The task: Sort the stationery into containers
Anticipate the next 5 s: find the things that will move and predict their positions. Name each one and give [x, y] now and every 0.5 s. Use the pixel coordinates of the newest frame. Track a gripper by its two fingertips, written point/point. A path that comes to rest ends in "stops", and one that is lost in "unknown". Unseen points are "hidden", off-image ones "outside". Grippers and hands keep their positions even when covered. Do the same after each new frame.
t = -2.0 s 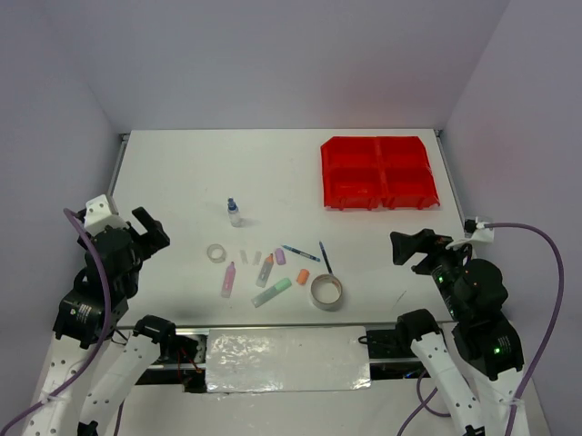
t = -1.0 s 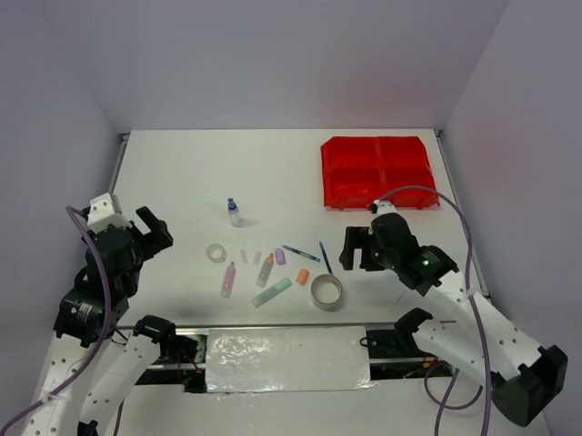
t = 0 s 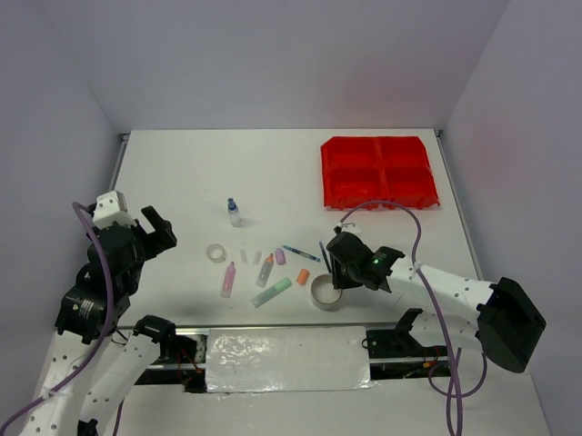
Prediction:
large tape roll: [326, 292] [324, 282] [333, 228] [343, 196] [350, 189] [356, 183] [360, 182] [361, 187] stops
robot's left gripper: [133, 234]/[168, 222] [134, 234]/[168, 222] [134, 234]/[168, 222] [134, 234]/[168, 222] [135, 234]/[169, 222] [136, 232]/[170, 221] [136, 232]/[171, 221] [136, 232]/[170, 221] [120, 239]/[154, 223] stops
robot's right gripper: [334, 283]/[342, 281] [339, 285]/[340, 285] [340, 234]/[340, 234] [368, 177]/[368, 177] [376, 172]/[377, 173] [374, 185]/[375, 185] [370, 183]/[379, 185] [344, 170]/[366, 172] [229, 228]/[246, 218] [216, 244]/[228, 235] [218, 252]/[226, 246]

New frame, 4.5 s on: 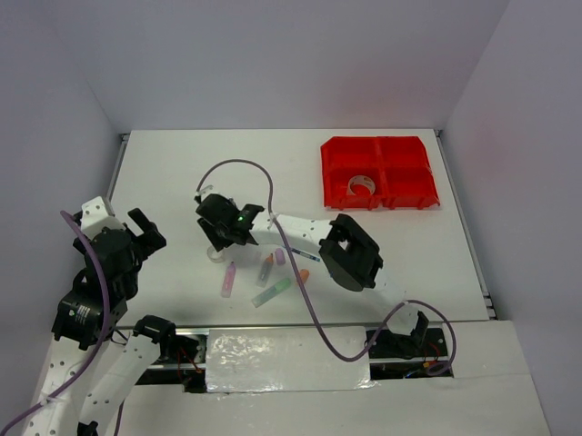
small clear tape roll: [216, 253] [213, 259] [210, 264] [271, 229] [352, 182] [360, 181] [362, 187] [363, 190] hidden [363, 190] [363, 190]
robot's left gripper: [118, 240]/[152, 223] [118, 240]/[152, 224] [118, 240]/[152, 224] [115, 241]/[149, 224] [117, 240]/[151, 224] [121, 238]/[155, 223] [122, 238]/[157, 222] [124, 237]/[158, 221] [129, 235]/[163, 221] [133, 234]/[166, 221] [134, 233]/[168, 221]
robot's right gripper: [217, 244]/[228, 236] [218, 253]/[226, 247] [214, 257]/[214, 257] [274, 175]/[274, 175] [361, 180]/[361, 180] [368, 182]/[368, 182] [362, 182]/[373, 184] [326, 160]/[348, 159] [306, 224]/[321, 218] [324, 252]/[332, 250] [323, 258]/[330, 256]

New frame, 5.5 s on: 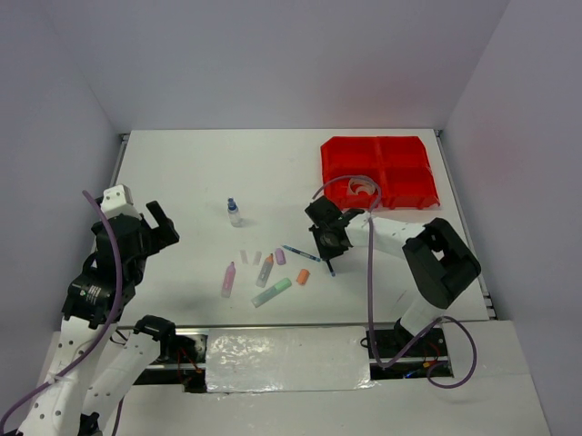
blue pen: [326, 258] [335, 250] [343, 243] [345, 243] [346, 244] [346, 244] [346, 244] [340, 246] [324, 251] [294, 256] [274, 245]
clear pen cap: [244, 257] [244, 257] [244, 257] [244, 257] [244, 257] [244, 257] hidden hidden hidden hidden [261, 198]
robot's left gripper: [135, 233]/[169, 221] [173, 222]/[203, 212] [230, 244]/[243, 241] [237, 248]/[248, 246] [239, 250]/[247, 248] [240, 253]/[251, 251] [244, 253]/[250, 252] [241, 255]/[246, 254] [239, 240]/[244, 239] [248, 196]/[253, 194] [257, 187]/[260, 185]
robot's right gripper: [325, 258]/[327, 258] [331, 248]/[331, 248] [343, 241]/[343, 241] [346, 244]/[346, 244] [346, 244]/[346, 244] [346, 244]/[346, 244] [346, 244]/[346, 244] [341, 246]/[341, 246] [324, 250]/[324, 250] [291, 257]/[291, 257] [269, 242]/[269, 242]

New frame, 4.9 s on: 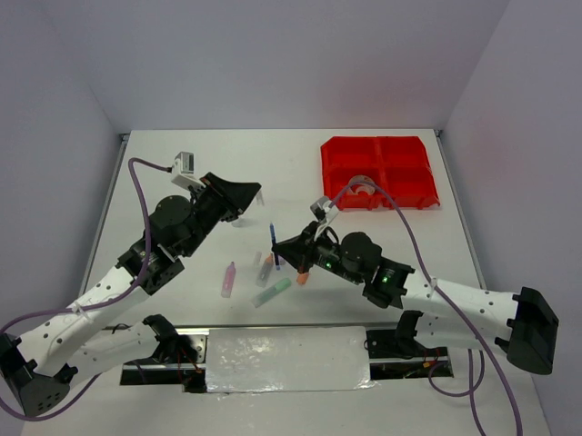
clear pen cap: [260, 197] [263, 201] [266, 204] [267, 205] [268, 206] [267, 206] [264, 203] [263, 203] [263, 204] [264, 207] [265, 209]
robot's left gripper: [254, 186]/[257, 184] [259, 190]/[262, 188] [262, 191]/[265, 190] [261, 192]/[265, 191] [263, 193]/[267, 192] [262, 193]/[266, 192] [257, 190]/[261, 189] [256, 190]/[260, 189] [258, 191]/[262, 190] [259, 196]/[263, 195] [259, 196]/[263, 195]

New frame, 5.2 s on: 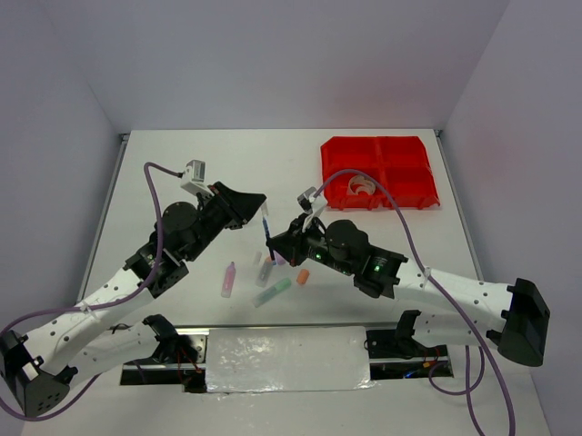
blue pen: [269, 241] [269, 239] [270, 236] [270, 231] [268, 224] [267, 217] [266, 215] [268, 220] [270, 234] stops
clear pen cap: [265, 209] [263, 207] [265, 209] [266, 208] [263, 200] [260, 191] [261, 188] [263, 195] [268, 214] stops
robot's left gripper: [259, 196]/[263, 195] [258, 195]/[261, 194] [259, 197]/[263, 196] [260, 196]/[264, 195] [258, 193]/[262, 192] [258, 193]/[267, 193] [264, 194]/[267, 195] [269, 203]/[271, 206] [272, 218]/[273, 223] [267, 213]/[274, 229] [264, 204]/[271, 223]
robot's right gripper: [269, 240]/[269, 240] [269, 239]/[269, 239] [270, 237]/[270, 237] [270, 230]/[270, 230] [270, 226]/[270, 226] [266, 217]/[266, 217] [266, 214]/[266, 214] [262, 221]/[267, 214] [255, 236]/[256, 234] [254, 238]/[255, 236] [253, 240]/[253, 238]

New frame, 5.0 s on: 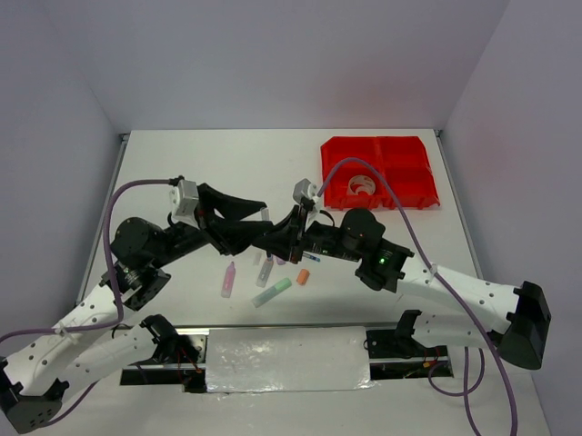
blue pen: [267, 237] [266, 237] [266, 235] [260, 225] [252, 218] [256, 220] [266, 233] [268, 242] [270, 250] [269, 240] [263, 221]
robot's left gripper: [264, 204]/[271, 223] [273, 206]/[276, 216] [274, 208]/[276, 213] [265, 193]/[267, 197] [252, 184]/[255, 188] [253, 181]/[256, 184] [257, 193]/[277, 209] [257, 206]/[266, 234] [279, 224]/[280, 229] [280, 212]/[281, 217] [261, 188]/[263, 191]
robot's right gripper: [253, 240]/[253, 238] [252, 244]/[253, 242] [253, 242]/[253, 240] [246, 227]/[247, 224] [236, 217]/[237, 214] [240, 222]/[241, 220] [251, 229]/[252, 226] [254, 256]/[254, 253] [257, 260]/[256, 258] [255, 246]/[254, 243] [245, 220]/[245, 218]

